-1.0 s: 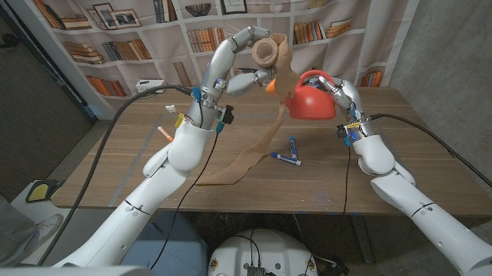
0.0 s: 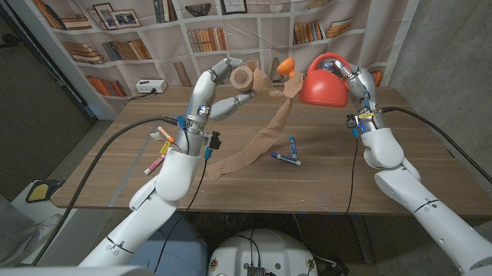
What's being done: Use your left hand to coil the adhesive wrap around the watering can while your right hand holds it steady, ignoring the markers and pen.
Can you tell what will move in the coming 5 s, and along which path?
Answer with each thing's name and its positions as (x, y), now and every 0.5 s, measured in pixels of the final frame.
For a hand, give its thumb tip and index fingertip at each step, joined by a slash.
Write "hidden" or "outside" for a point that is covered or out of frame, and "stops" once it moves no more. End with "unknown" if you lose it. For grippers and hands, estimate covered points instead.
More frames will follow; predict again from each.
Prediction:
red watering can with orange nozzle: (321, 84) (324, 84) (325, 86) (321, 91) (317, 94) (312, 99) (304, 107) (296, 115) (288, 124) (280, 132) (273, 140)
tan adhesive wrap roll: (244, 77) (231, 85) (218, 88) (206, 90) (201, 93) (203, 94) (207, 92) (212, 89) (217, 85) (223, 80) (227, 76)
left robot hand: (254, 94)/(244, 63) (243, 100)/(230, 72) (232, 100)/(216, 76) (221, 101)/(203, 80) (215, 103)/(197, 85) (217, 104)/(199, 87) (220, 102)/(204, 85) (224, 99)/(208, 82) (228, 97)/(214, 78) (232, 93)/(220, 72) (235, 90)/(226, 67)
right robot hand: (324, 74)/(327, 65) (327, 72)/(331, 64) (328, 74)/(332, 66) (324, 78)/(328, 71) (319, 81)/(323, 73) (314, 85)/(317, 77) (305, 92)/(307, 84) (296, 100)/(297, 92) (287, 109)/(287, 101) (278, 117)/(278, 108) (271, 125)/(270, 116)

